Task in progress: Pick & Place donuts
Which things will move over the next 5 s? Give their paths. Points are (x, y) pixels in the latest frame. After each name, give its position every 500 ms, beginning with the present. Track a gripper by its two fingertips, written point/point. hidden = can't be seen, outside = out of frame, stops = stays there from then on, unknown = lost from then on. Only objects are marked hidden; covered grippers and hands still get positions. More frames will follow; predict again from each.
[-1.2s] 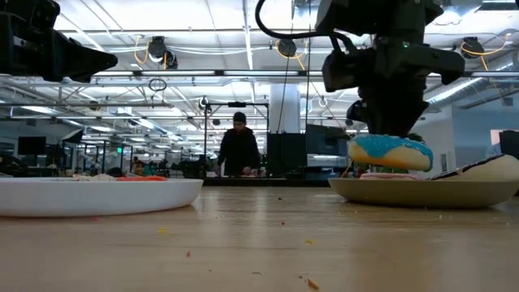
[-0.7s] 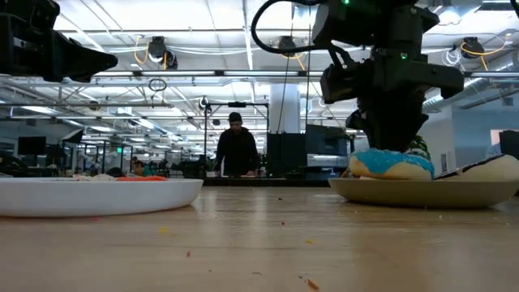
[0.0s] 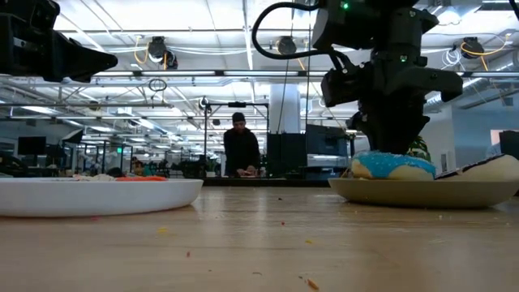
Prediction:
blue frosted donut: (393, 168) (397, 169) (405, 171) (399, 176) stops
robot's left gripper: (118, 60)/(115, 59) (118, 60)/(115, 59) (118, 60)/(116, 59) (118, 60)/(116, 59) (118, 60)/(116, 59) (120, 58)/(118, 57) (122, 61)/(122, 61) (126, 64)/(126, 64) (122, 68)/(122, 68) stops
robot's right gripper: (381, 168)/(379, 168) (385, 168)/(378, 169) (396, 169)/(386, 169) (388, 144)/(378, 146) (362, 26)/(356, 32) (413, 22)/(413, 22) (429, 1)/(429, 1) (419, 42)/(419, 42) (415, 52)/(415, 52) (411, 64)/(411, 64) (411, 65)/(411, 65)

